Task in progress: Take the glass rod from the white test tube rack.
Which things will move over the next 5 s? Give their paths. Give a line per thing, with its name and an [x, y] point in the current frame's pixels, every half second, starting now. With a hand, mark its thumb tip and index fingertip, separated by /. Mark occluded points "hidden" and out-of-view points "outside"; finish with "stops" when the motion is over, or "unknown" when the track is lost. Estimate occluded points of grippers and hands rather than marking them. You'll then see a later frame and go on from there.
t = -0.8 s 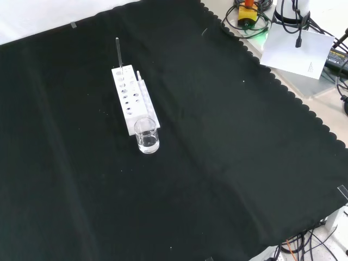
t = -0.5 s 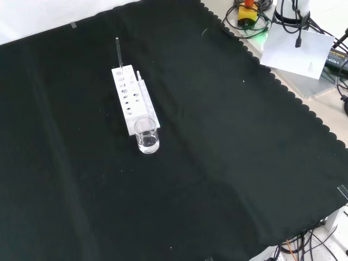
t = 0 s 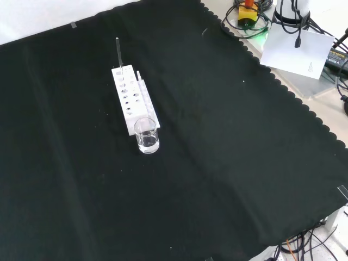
white robot hand: outside outside outside outside outside outside [122, 26]/[83, 20] [125, 39]/[91, 37] [126, 44]/[99, 44] [124, 45]/[103, 46] [123, 47]/[110, 48]

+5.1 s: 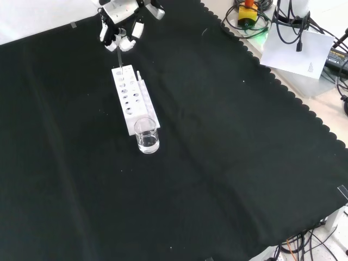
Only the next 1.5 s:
glass rod: [121, 67] [119, 65] [116, 52] [112, 36]
white robot hand: [123, 47]/[111, 48] [119, 43]/[110, 45] [116, 28]/[106, 30] [115, 8]/[105, 8]

